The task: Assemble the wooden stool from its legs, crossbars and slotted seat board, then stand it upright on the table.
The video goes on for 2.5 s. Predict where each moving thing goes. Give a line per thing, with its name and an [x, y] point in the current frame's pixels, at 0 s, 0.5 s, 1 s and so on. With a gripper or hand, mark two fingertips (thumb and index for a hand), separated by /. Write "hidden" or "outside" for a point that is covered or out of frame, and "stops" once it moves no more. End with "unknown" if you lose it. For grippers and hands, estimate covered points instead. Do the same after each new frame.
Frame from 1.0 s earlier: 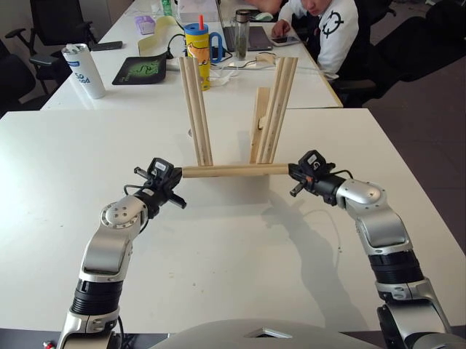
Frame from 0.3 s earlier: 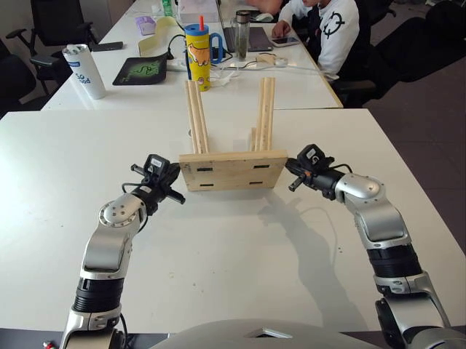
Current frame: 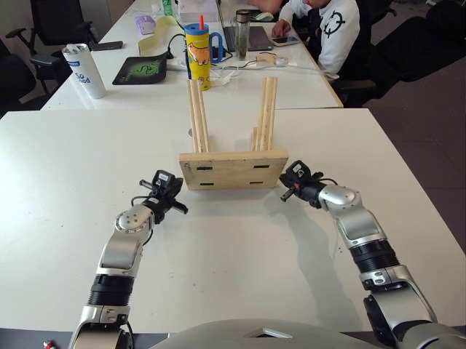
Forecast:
wooden stool: [233, 145] [234, 142] [236, 110] [233, 103] [228, 114] [227, 116]
left gripper: [180, 180]/[182, 182] [183, 178]/[186, 180] [174, 122]/[177, 125] [168, 110]/[171, 113] [164, 113]/[167, 116] [139, 151]/[142, 152]
right gripper: [280, 179]/[282, 176] [280, 175]/[282, 172] [286, 144]/[288, 140] [293, 112]/[296, 108] [289, 104]/[292, 101] [298, 141]/[302, 139]
person's hand: [275, 33]/[280, 37] [275, 33]/[281, 36] [273, 28]/[277, 31] [266, 21]/[261, 16] [263, 20]/[256, 13] [264, 20]/[257, 14]

